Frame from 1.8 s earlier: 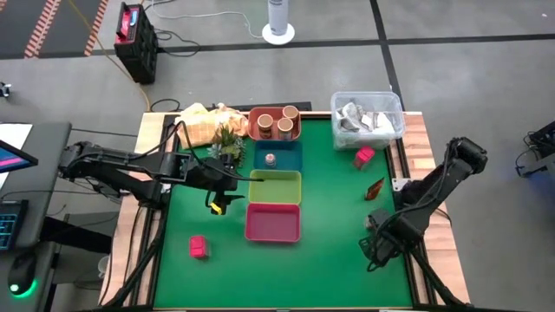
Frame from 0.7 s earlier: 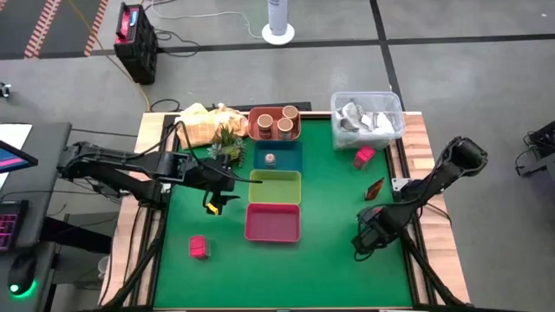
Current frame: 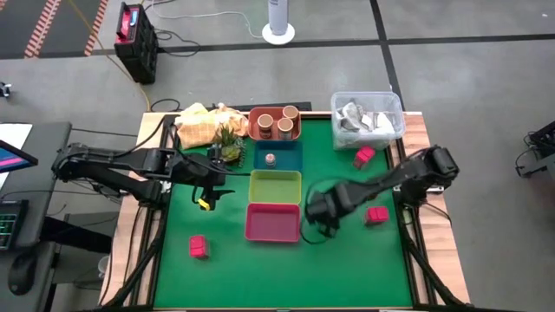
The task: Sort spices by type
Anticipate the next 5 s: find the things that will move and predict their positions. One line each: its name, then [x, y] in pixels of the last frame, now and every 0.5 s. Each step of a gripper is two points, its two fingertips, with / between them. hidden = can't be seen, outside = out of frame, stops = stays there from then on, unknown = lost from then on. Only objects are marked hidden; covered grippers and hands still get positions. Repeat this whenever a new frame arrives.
square spice jar with pink lid: hidden hidden hidden hidden [215, 175] [215, 175] [215, 175] [215, 175] [216, 175] [218, 176] [245, 175]
robot's left gripper: [236, 175]/[235, 190] [237, 180]/[236, 194] [231, 172]/[232, 186] [229, 172]/[230, 186] [225, 167]/[227, 180] [217, 165]/[221, 181] [214, 165]/[216, 181] [212, 162]/[215, 178] [214, 168]/[216, 182] [216, 170]/[218, 181] [245, 168]/[243, 181]
robot's right gripper: [331, 216]/[335, 206] [296, 166]/[299, 155] [286, 160]/[287, 150] [287, 165]/[289, 153] [283, 156]/[286, 142] [281, 167]/[286, 151] [285, 177]/[289, 159] [286, 178]/[290, 160] [284, 180]/[289, 163] [288, 182]/[292, 164] [307, 179]/[314, 163]

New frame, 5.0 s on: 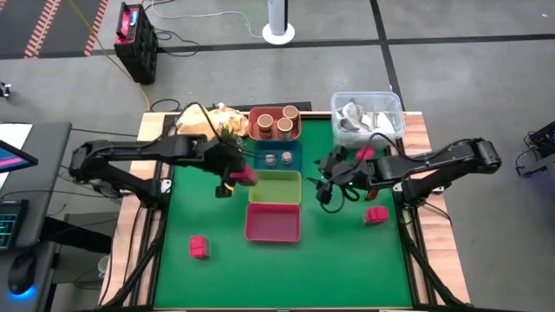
square spice jar with pink lid: [245, 175] [266, 186] [261, 187] stops
square spice jar with pink lid: [199, 247] [199, 247] [199, 247] [199, 247] [199, 247] [199, 247] hidden [199, 247] [200, 247] [201, 247] [226, 238]
robot's left gripper: [245, 168]/[243, 181] [267, 179]/[262, 190] [268, 181]/[257, 185] [262, 185]/[251, 185] [265, 184]/[251, 185] [245, 195]/[235, 209] [217, 240]/[203, 252] [205, 245]/[187, 252] [206, 243]/[186, 245] [204, 245]/[192, 246] [225, 229]/[215, 237]
robot's right gripper: [307, 179]/[314, 163] [314, 182]/[321, 167] [315, 187]/[321, 171] [315, 187]/[321, 171] [315, 187]/[321, 171] [316, 185]/[323, 170] [313, 180]/[320, 164] [313, 183]/[320, 167] [311, 188]/[318, 172] stops

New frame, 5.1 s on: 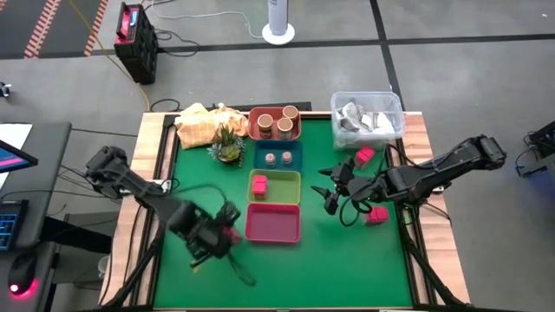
square spice jar with pink lid: [231, 236] [275, 187] [287, 184] [280, 187] [274, 185] stops
robot's left gripper: [233, 225]/[223, 235] [267, 182]/[270, 195] [281, 176]/[282, 188] [285, 183]/[273, 185] [280, 179]/[269, 178] [280, 176]/[265, 177] [283, 182]/[270, 193] [276, 206]/[267, 216] [253, 199]/[249, 207] [238, 185]/[237, 195] [236, 177]/[236, 193]
robot's right gripper: [311, 187]/[318, 172] [317, 178]/[326, 166] [333, 175]/[343, 162] [331, 187]/[340, 173] [330, 190]/[339, 176] [330, 190]/[339, 176] [339, 200]/[346, 186] [369, 220]/[374, 204] [376, 224]/[379, 203] [375, 223]/[378, 201] [377, 222]/[377, 206]

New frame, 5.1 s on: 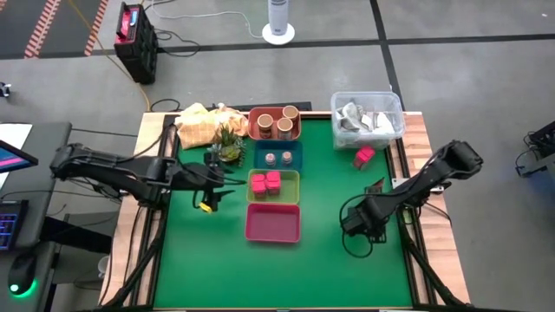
robot's right gripper: [376, 222]/[376, 209] [337, 202]/[332, 189] [298, 182]/[292, 171] [297, 182]/[288, 176] [298, 183]/[288, 178] [299, 179]/[285, 169] [332, 175]/[335, 155] [354, 176]/[344, 159] [370, 172]/[359, 158] [368, 166]/[356, 151] [373, 167]/[360, 153]

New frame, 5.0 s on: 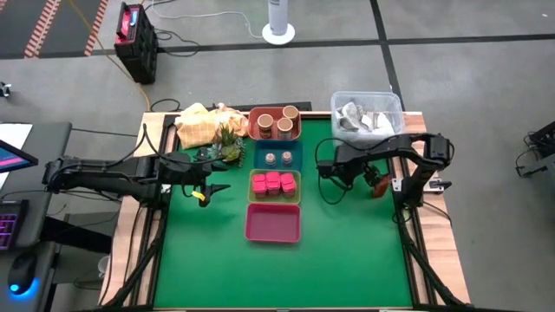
square spice jar with pink lid: hidden [365, 157] [364, 157] [364, 157] [364, 157] [364, 157] hidden hidden hidden hidden [319, 175]
robot's left gripper: [229, 171]/[230, 185] [229, 170]/[231, 185] [229, 170]/[231, 185] [229, 170]/[231, 185] [230, 175]/[230, 190] stops
robot's right gripper: [373, 167]/[360, 152] [366, 168]/[358, 161] [323, 180]/[322, 179] [332, 182]/[335, 172] [337, 175]/[352, 165] [355, 169]/[373, 168] [353, 158]/[374, 157] [354, 158]/[375, 159] [352, 153]/[371, 154] [350, 163]/[360, 162] [316, 172]/[325, 167]

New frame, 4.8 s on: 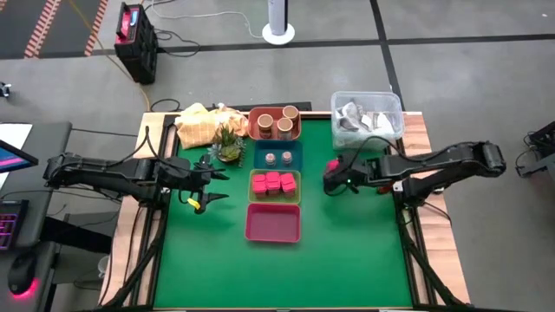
square spice jar with pink lid: [259, 185] [259, 185] [259, 185] [259, 185] [253, 187] [250, 188] [249, 188] [249, 188] [248, 190] [247, 193] [249, 196]
square spice jar with pink lid: [273, 182] [273, 182] hidden hidden [263, 185] stops
square spice jar with pink lid: [333, 169] [292, 187] [277, 189] [272, 190] [270, 190] stops
robot's left gripper: [230, 180]/[229, 195] [229, 179]/[229, 194] [228, 180]/[228, 195] [228, 180]/[227, 195] [229, 190]/[228, 204] [229, 193]/[229, 207] [235, 192]/[234, 206] [242, 190]/[241, 204] [245, 191]/[245, 205] [246, 193]/[245, 207] [248, 195]/[246, 209]
robot's right gripper: [327, 173]/[337, 169] [299, 171]/[309, 164] [295, 175]/[305, 167] [295, 175]/[305, 168] [288, 178]/[298, 171] [287, 181]/[297, 174] [287, 181]/[298, 173] [286, 182]/[296, 175] [281, 183]/[292, 177] [277, 183]/[289, 180] [279, 185]/[291, 185]

